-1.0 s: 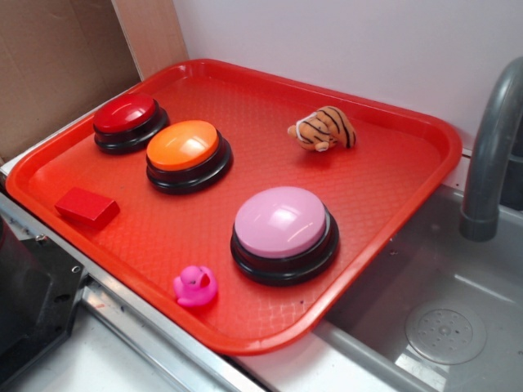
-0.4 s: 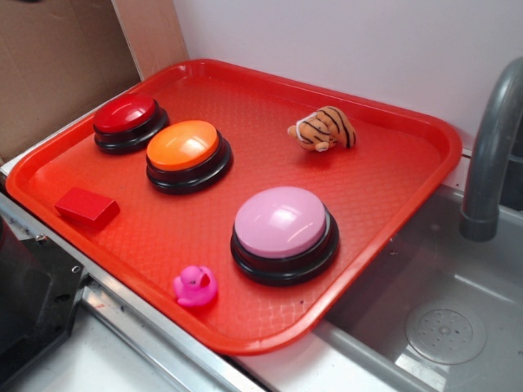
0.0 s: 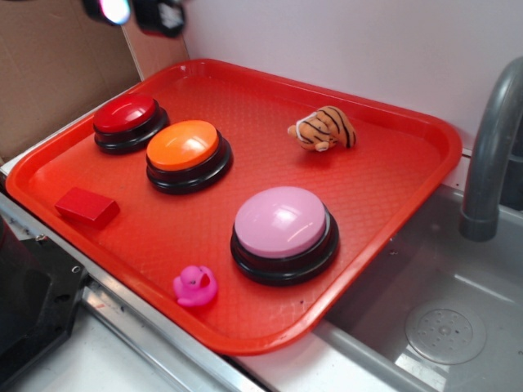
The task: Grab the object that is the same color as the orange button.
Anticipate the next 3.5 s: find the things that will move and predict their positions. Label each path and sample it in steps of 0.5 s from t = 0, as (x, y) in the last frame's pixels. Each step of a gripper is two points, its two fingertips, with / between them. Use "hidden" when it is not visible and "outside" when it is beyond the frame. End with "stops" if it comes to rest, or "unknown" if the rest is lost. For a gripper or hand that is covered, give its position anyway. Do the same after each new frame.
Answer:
orange striped plush tiger: (324, 129) (324, 129) (324, 130) (324, 133) (313, 145) (258, 90) (161, 41) (83, 2)
robot's right gripper: (120, 31)/(165, 39) (243, 81)/(293, 94) (301, 101)/(353, 117) (321, 126)/(372, 145) (301, 151)/(332, 166) (232, 79)/(256, 89) (128, 17)/(147, 25) (70, 9)/(91, 17)

